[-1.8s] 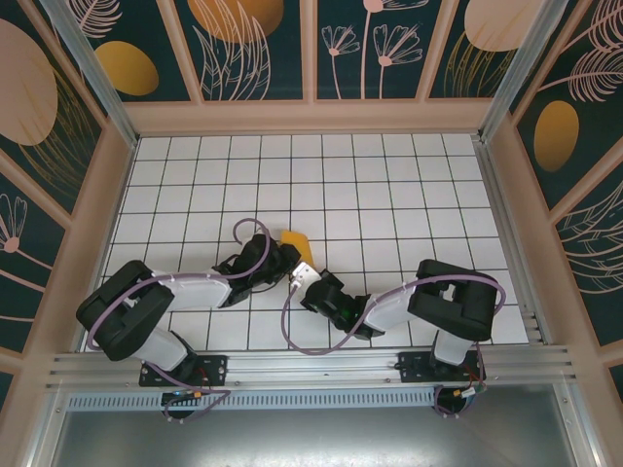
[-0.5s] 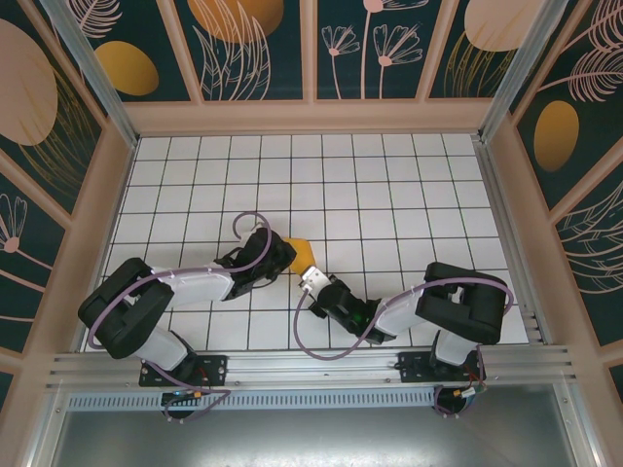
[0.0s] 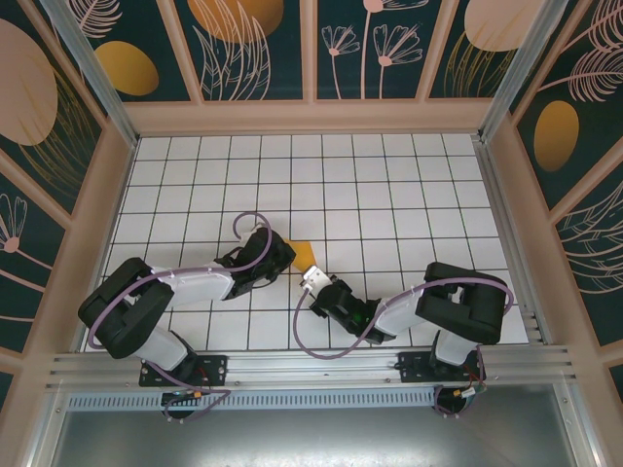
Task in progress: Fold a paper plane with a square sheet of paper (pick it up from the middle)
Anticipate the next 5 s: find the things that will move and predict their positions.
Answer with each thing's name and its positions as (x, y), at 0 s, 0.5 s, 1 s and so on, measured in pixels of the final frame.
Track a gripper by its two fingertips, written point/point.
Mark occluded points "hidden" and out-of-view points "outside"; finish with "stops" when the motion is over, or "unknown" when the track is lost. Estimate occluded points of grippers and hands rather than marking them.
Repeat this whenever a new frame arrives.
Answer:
yellow folded paper: (300, 257) (300, 257) (298, 259) (297, 263) (299, 264) (299, 265) (300, 265) (301, 266) stops
robot's left gripper: (291, 252)/(291, 252) (289, 254)/(292, 251) (262, 259)/(272, 249) (278, 257)/(286, 249) (284, 258)/(291, 251) (292, 265)/(300, 259) (302, 263)/(309, 257) (308, 265)/(316, 258) stops
robot's right gripper: (313, 281)/(315, 279) (314, 280)/(314, 279) (310, 273)/(310, 273) (309, 277)/(309, 277) (312, 282)/(313, 282) (313, 283)/(313, 283) (312, 282)/(313, 282) (313, 282)/(313, 282) (313, 281)/(313, 281) (317, 286)/(320, 287) (320, 290)/(322, 291)

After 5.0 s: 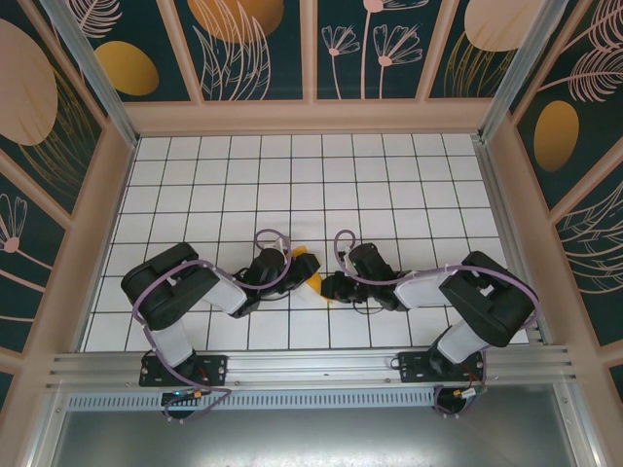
robot's right gripper: (320, 290)/(323, 291) (321, 287)/(325, 288) (321, 285)/(322, 285) (323, 289)/(324, 290) (324, 292)/(328, 292) (327, 294)/(328, 294) (329, 284)/(332, 284) (318, 291)/(319, 291) (321, 294)/(321, 294) (326, 298)/(327, 298) (330, 301)/(331, 301)

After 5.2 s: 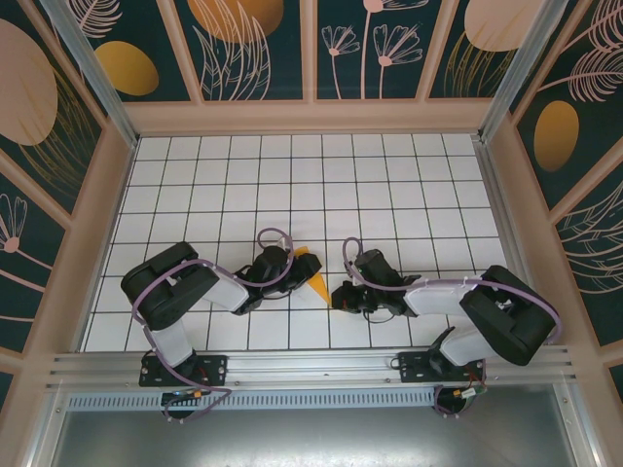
robot's left gripper: (314, 269)/(320, 263) (314, 268)/(320, 263) (314, 268)/(321, 262) (314, 268)/(320, 263) (314, 268)/(321, 263) (314, 268)/(321, 262) (314, 268)/(321, 262) (314, 268)/(321, 262) (314, 252)/(324, 246) (312, 256)/(323, 250) (305, 263)/(316, 257)
robot's right gripper: (332, 303)/(332, 303) (326, 293)/(327, 293) (320, 291)/(321, 291) (330, 302)/(332, 303) (323, 285)/(325, 286) (317, 282)/(318, 282) (317, 282)/(318, 282) (317, 286)/(318, 286) stops

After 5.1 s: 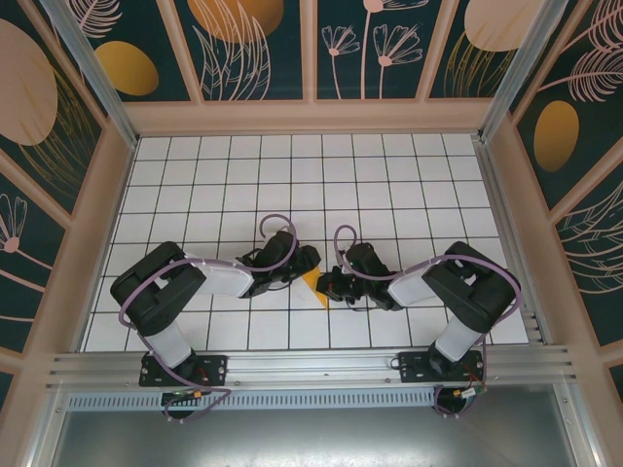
robot's left gripper: (305, 262)/(316, 256) (303, 260)/(313, 254) (295, 253)/(306, 247) (284, 243)/(295, 236) (277, 234)/(286, 228) (301, 252)/(308, 249) (298, 256)/(304, 252) stops
robot's right gripper: (315, 288)/(316, 288) (314, 289)/(314, 289) (314, 289)/(314, 289) (314, 289)/(314, 289) (312, 289)/(312, 289) (311, 289)/(311, 289) (307, 285)/(307, 285) (305, 287)/(305, 287) (312, 294)/(312, 294) (315, 300)/(315, 300) (322, 306)/(322, 306)

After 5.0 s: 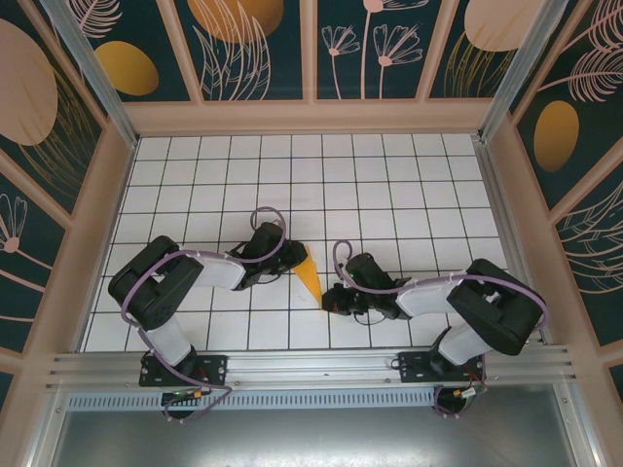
robot's right gripper: (322, 306)/(322, 306) (326, 305)/(326, 305) (319, 291)/(320, 291) (318, 291)/(318, 291) (317, 290)/(317, 291) (301, 286)/(301, 286) (305, 291)/(305, 291) (310, 296)/(311, 296) (316, 303)/(316, 303) (323, 309)/(323, 309) (311, 291)/(311, 291)

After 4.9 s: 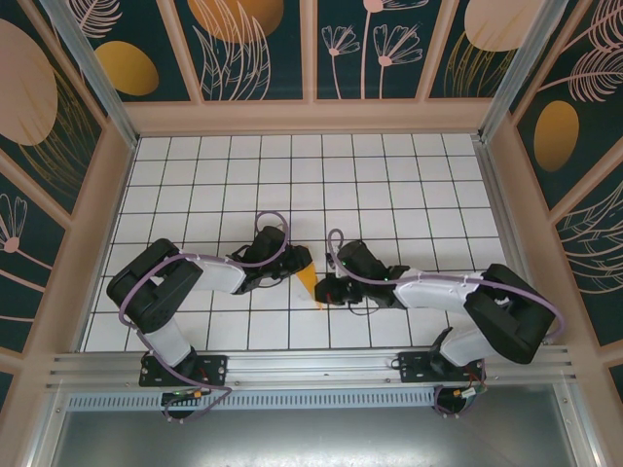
robot's left gripper: (302, 261)/(309, 257) (302, 261)/(309, 257) (302, 261)/(309, 257) (301, 260)/(310, 256) (300, 257)/(309, 253) (292, 259)/(301, 255) (291, 254)/(301, 250) (292, 253)/(301, 248) (280, 250)/(290, 244) (287, 241)/(295, 237) (293, 248)/(302, 244)

